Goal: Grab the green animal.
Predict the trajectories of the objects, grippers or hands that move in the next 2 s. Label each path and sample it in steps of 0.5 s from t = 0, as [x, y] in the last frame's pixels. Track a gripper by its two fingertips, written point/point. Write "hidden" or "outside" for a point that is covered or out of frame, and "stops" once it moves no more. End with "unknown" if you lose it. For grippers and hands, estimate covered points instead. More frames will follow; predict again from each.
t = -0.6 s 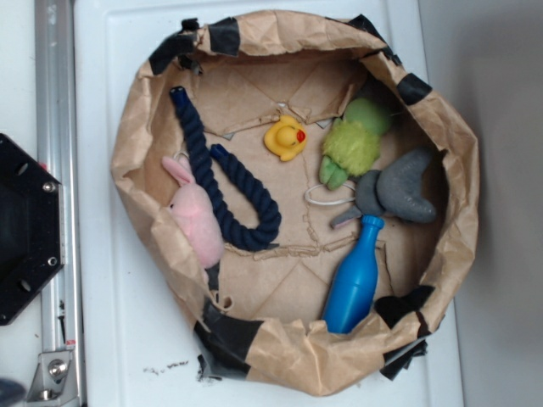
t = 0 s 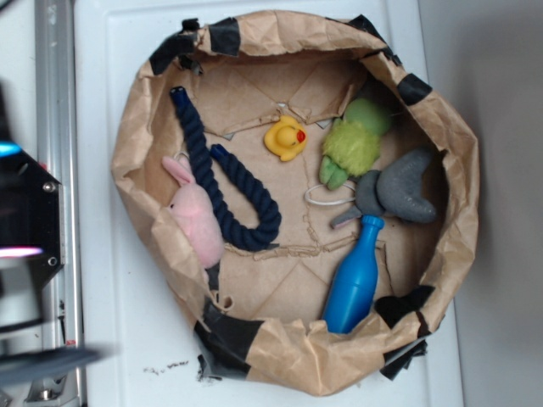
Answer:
gray plush animal: [393, 189] [393, 189] [393, 189] [392, 194] [391, 202]
blue plastic bottle: [353, 282] [353, 282] [353, 282] [348, 285] [341, 288]
black robot gripper: outside [196, 197]/[219, 148] [294, 150]/[329, 111] [330, 159]/[367, 122] [341, 171]/[380, 136]

